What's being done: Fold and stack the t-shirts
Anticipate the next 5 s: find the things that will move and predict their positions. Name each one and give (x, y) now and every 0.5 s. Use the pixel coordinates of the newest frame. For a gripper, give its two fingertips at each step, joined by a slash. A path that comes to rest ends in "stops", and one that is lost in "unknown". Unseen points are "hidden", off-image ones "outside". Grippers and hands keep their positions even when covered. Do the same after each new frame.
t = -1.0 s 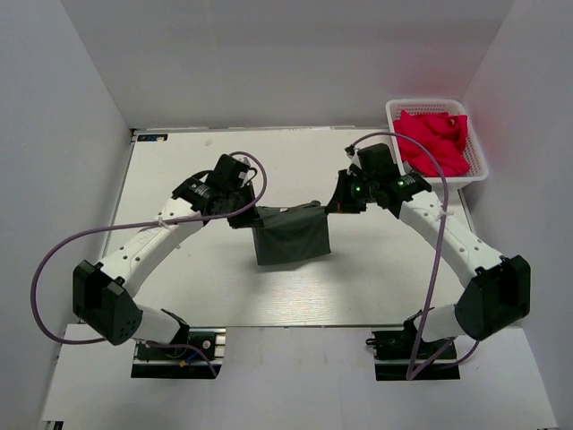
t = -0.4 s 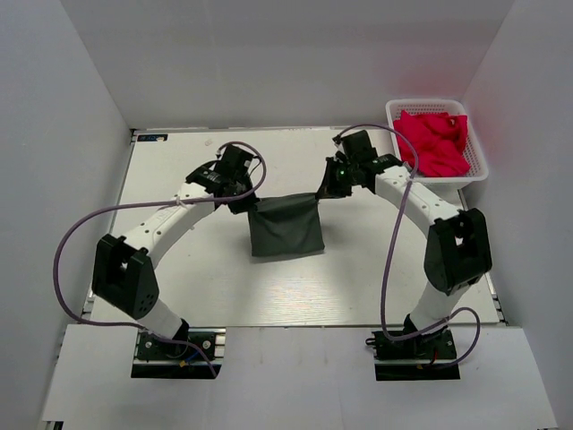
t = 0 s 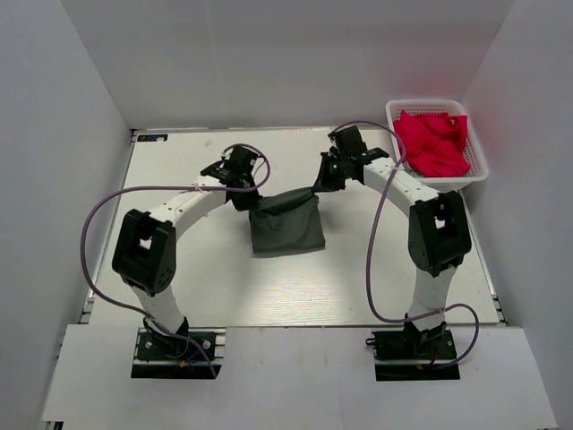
dark grey t-shirt: (286, 222) (286, 221) (286, 219) (286, 218) (286, 217) (286, 217) (280, 215) (241, 195) (202, 176) (175, 167) (164, 163)
robot's left gripper: (255, 206)/(255, 206) (237, 187)/(261, 175) (254, 200)/(276, 191) (257, 203)/(278, 193) (247, 191)/(270, 182) (244, 219)/(260, 213) (257, 216)/(258, 216) (218, 186)/(218, 186) (159, 161)/(159, 161) (140, 154)/(143, 154) (129, 162)/(155, 153)
robot's right gripper: (314, 189)/(314, 189) (304, 168)/(325, 174) (294, 185)/(314, 190) (291, 185)/(307, 194) (296, 176)/(313, 182) (312, 195)/(332, 199) (323, 200)/(346, 204) (340, 203)/(365, 207) (343, 207)/(368, 211) (339, 203)/(364, 208) (345, 200)/(370, 205)

